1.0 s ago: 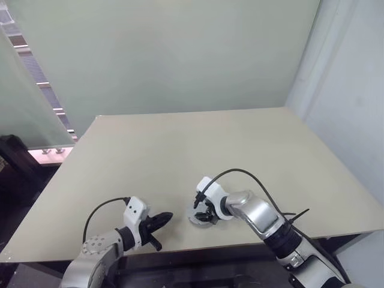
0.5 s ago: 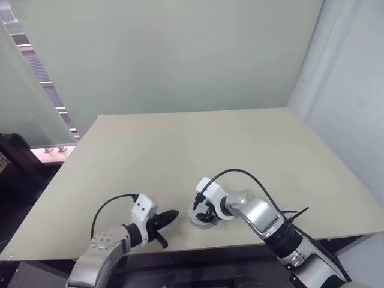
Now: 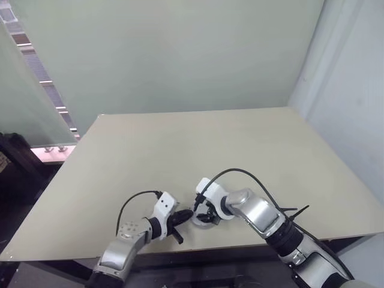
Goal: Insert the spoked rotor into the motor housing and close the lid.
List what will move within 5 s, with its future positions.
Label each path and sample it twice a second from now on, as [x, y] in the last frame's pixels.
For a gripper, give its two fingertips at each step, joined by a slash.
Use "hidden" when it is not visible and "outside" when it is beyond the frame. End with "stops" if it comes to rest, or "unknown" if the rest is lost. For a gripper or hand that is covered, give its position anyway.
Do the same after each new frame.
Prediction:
round grey motor housing: [205, 214] [206, 214] [206, 214] [207, 213] [208, 213] [204, 211] [203, 211] [199, 212] [190, 205] [190, 196] [189, 194]
left gripper: [192, 211]/[193, 214] [194, 210]/[194, 212] [195, 209]/[195, 212] [196, 209]/[196, 212] [196, 209]/[196, 212] [191, 210]/[192, 212] [190, 211]/[191, 214] [167, 192]/[183, 197] [169, 191]/[169, 195] [172, 190]/[171, 194] [183, 188]/[181, 194]
right gripper: [197, 217]/[200, 203] [197, 217]/[202, 201] [199, 210]/[210, 202] [204, 207]/[214, 209] [208, 205]/[217, 213] [212, 205]/[215, 210] [211, 203]/[215, 209] [207, 205]/[211, 211] [202, 203]/[203, 208] [201, 194]/[203, 200] [201, 192]/[202, 198]

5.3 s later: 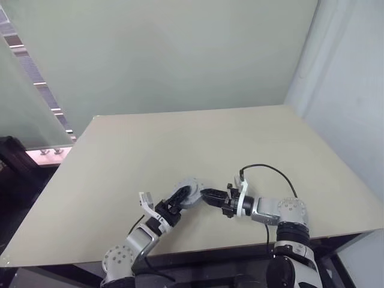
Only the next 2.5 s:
round grey motor housing: [188, 193] [184, 188] [178, 184] [152, 182] [140, 188] [134, 193]
left gripper: [190, 187]/[187, 194] [182, 182]/[180, 190] [175, 178]/[174, 186] [153, 176]/[151, 185] [142, 181]/[140, 190] [134, 187]/[134, 196]
right gripper: [200, 191]/[202, 197] [199, 190]/[202, 194] [198, 188]/[201, 191] [193, 198]/[203, 189] [190, 205]/[203, 186] [191, 208]/[205, 188]

